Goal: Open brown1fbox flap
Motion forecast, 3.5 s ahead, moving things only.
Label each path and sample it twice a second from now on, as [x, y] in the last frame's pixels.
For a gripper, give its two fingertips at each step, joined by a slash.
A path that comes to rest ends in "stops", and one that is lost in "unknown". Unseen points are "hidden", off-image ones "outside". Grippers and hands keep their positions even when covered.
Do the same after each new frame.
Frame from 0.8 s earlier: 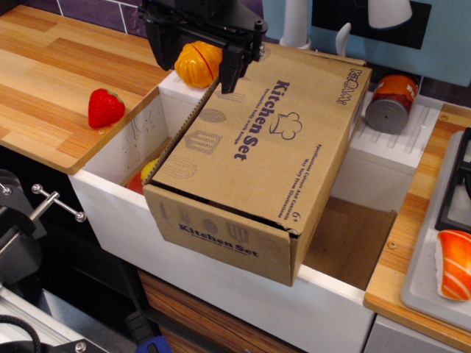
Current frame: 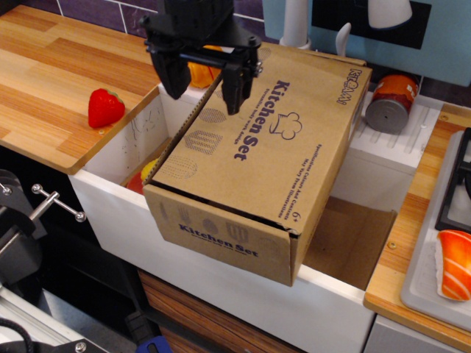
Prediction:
brown cardboard box: [258, 158] [258, 158] [258, 158] [261, 160] [275, 163] [291, 165] [300, 167] [308, 168]
black robot gripper: [176, 98]/[233, 114] [171, 116]/[224, 130] [177, 132]/[230, 142] [184, 143]/[240, 151] [199, 145]/[263, 150] [256, 136]/[311, 144] [333, 129]/[364, 143] [394, 124]/[405, 143]

